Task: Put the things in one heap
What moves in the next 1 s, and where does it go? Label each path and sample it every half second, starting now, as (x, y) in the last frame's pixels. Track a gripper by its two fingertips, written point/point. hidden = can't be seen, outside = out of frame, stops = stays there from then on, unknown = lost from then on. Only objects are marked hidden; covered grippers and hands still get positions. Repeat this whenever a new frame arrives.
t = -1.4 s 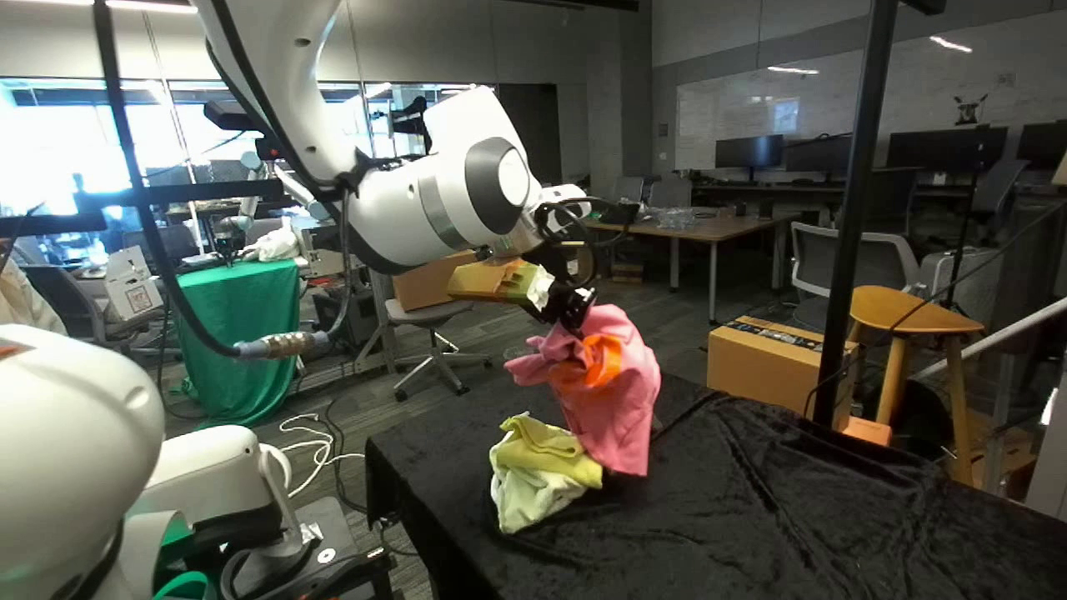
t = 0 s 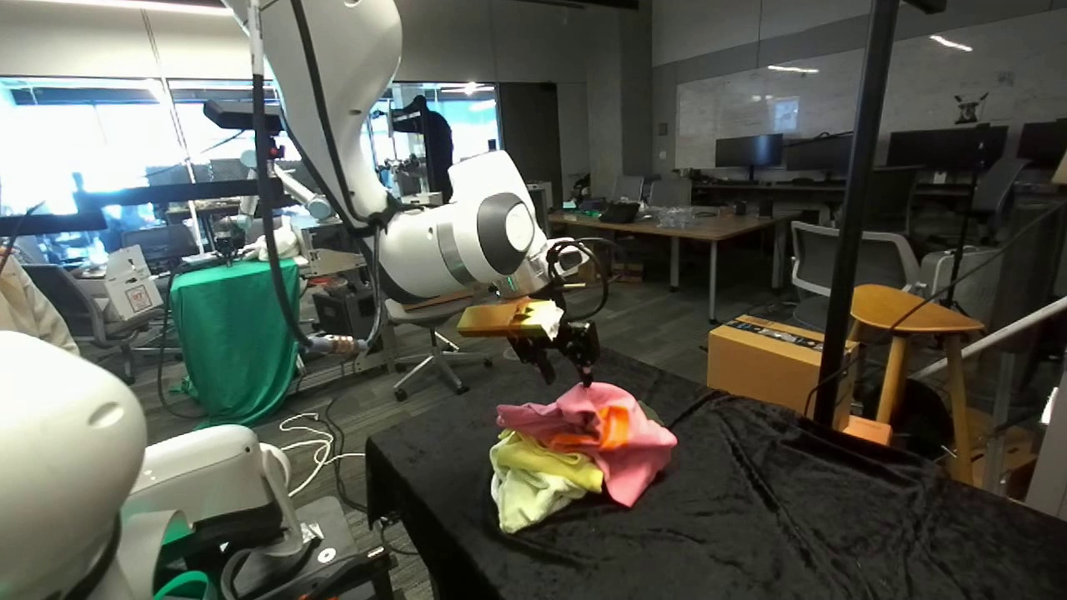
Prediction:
gripper: (588, 382)/(553, 381) (563, 395)/(512, 392) (510, 361)/(459, 350)

